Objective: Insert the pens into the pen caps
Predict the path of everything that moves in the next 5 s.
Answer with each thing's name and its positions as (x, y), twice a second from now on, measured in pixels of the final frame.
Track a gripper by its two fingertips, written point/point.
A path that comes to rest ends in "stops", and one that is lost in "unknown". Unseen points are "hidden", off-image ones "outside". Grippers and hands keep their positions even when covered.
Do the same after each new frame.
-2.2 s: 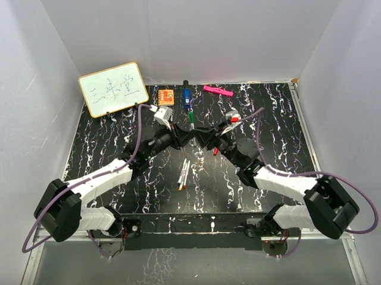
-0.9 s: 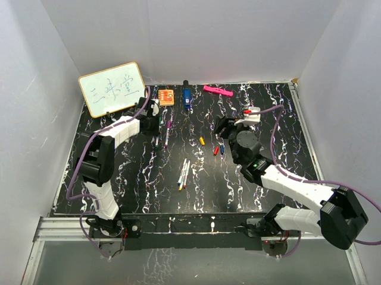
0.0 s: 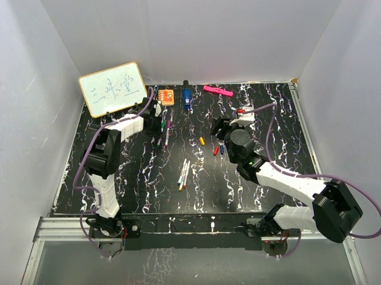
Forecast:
white pen with blue tip: (182, 172) (182, 172) (182, 172) (182, 172) (182, 172) (182, 172) (179, 170) (177, 169) (176, 169) stops
robot's left gripper: (159, 136)/(161, 136) (158, 135)/(163, 135) (153, 122)/(158, 122) (170, 147)/(174, 148) (177, 162)/(184, 165) (176, 167)/(183, 170) (176, 170)/(182, 173) (174, 170)/(180, 173) (173, 170)/(179, 173) (171, 170)/(174, 171) (172, 170)/(174, 171)
robot's right gripper: (214, 118)/(226, 119) (211, 119)/(227, 120) (217, 113)/(232, 115) (224, 109)/(241, 112) (235, 114)/(247, 118) (232, 114)/(245, 118) (231, 115)/(244, 118) stops

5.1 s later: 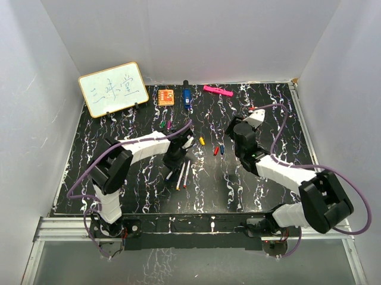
white pen with blue tip: (174, 168) (174, 162) (183, 148) stops
robot's left gripper: (172, 170)/(174, 171) (173, 165)/(174, 165) (182, 150)/(184, 150) stops
robot's right gripper: (232, 122)/(242, 125) (230, 135)/(238, 137) (224, 144)/(232, 145) (221, 147)/(229, 148) (221, 147)/(227, 148) (220, 147)/(225, 148) (217, 147)/(222, 147) stops

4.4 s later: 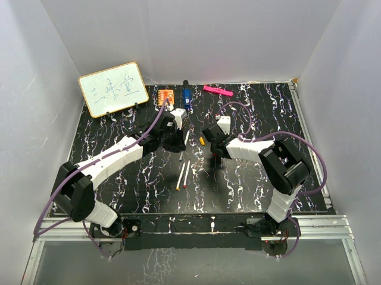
white pen with blue tip: (185, 146) (185, 146) (187, 148) (204, 146) (207, 143) stops
robot's left gripper: (184, 148)/(186, 148) (184, 148)/(186, 148) (187, 151)/(188, 151) (205, 148)/(206, 149) (207, 145)/(208, 146) stops
robot's right gripper: (218, 149)/(219, 149) (219, 149)/(220, 149) (217, 116)/(218, 117) (213, 115)/(214, 115) stops

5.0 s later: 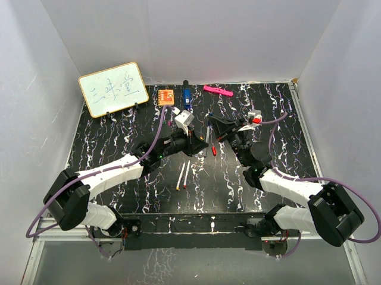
white pen with blue tip: (207, 141) (207, 141) (207, 141) (205, 138) (206, 137) (203, 136) (202, 136) (200, 134) (189, 127) (181, 133) (178, 131)
blue pen cap: (210, 117) (209, 118) (208, 120) (206, 122) (205, 121) (203, 121) (201, 121) (197, 120) (188, 114) (182, 121) hidden
robot's left gripper: (208, 143)/(209, 144) (208, 144)/(209, 144) (207, 143)/(209, 143) (207, 139)/(208, 139) (206, 136)/(207, 137) (204, 135)/(205, 135) (202, 135)/(203, 135) (201, 134)/(202, 135) (191, 130)/(192, 130) (180, 134)/(182, 134) (178, 134)/(179, 134)
robot's right gripper: (210, 115)/(212, 115) (209, 116)/(211, 116) (209, 118)/(210, 117) (206, 120)/(207, 120) (204, 119)/(205, 118) (203, 119)/(204, 118) (199, 120)/(200, 120) (198, 121)/(199, 120) (193, 120)/(200, 117) (208, 110)/(219, 109) (210, 116)/(223, 115)

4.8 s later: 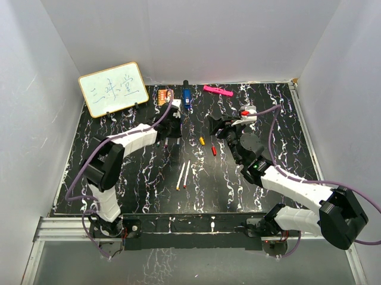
robot's left gripper: (179, 133)/(181, 133) (175, 134)/(177, 134) (172, 135)/(178, 135) (174, 125)/(181, 125) (170, 150)/(176, 151) (175, 164)/(183, 166) (175, 172)/(182, 174) (174, 174)/(182, 177) (174, 174)/(179, 176) stops
robot's right gripper: (209, 115)/(222, 114) (209, 116)/(223, 116) (208, 118)/(222, 117) (211, 118)/(225, 119) (213, 121)/(226, 123) (212, 123)/(226, 124) (211, 123)/(224, 125) (210, 124)/(223, 125) stops

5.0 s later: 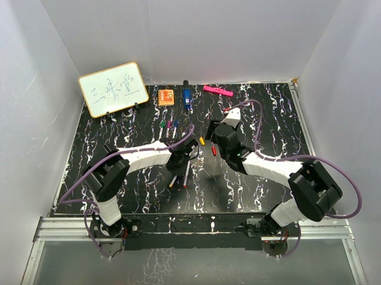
white pen with yellow tip: (177, 175) (170, 165) (167, 160) (169, 157) (170, 154) (175, 151) (182, 149) (193, 146) (199, 145) (202, 143) (202, 142)
yellow pen cap: (202, 141) (202, 141) hidden hidden hidden hidden hidden (205, 120) stops
robot's left gripper: (176, 173)/(177, 174) (167, 166)/(168, 166) (168, 158)/(170, 158) (170, 157)/(172, 157) (170, 153)/(172, 153) (169, 153)/(171, 153) (178, 148)/(179, 148) (196, 145)/(197, 145) (202, 145)/(203, 146) stops
robot's right gripper: (210, 127)/(222, 128) (206, 126)/(216, 126) (201, 138)/(210, 136) (199, 140)/(206, 139) (199, 141)/(203, 140) (198, 138)/(200, 138) (200, 124)/(202, 124) (205, 120)/(206, 120) (208, 116)/(209, 116) stops

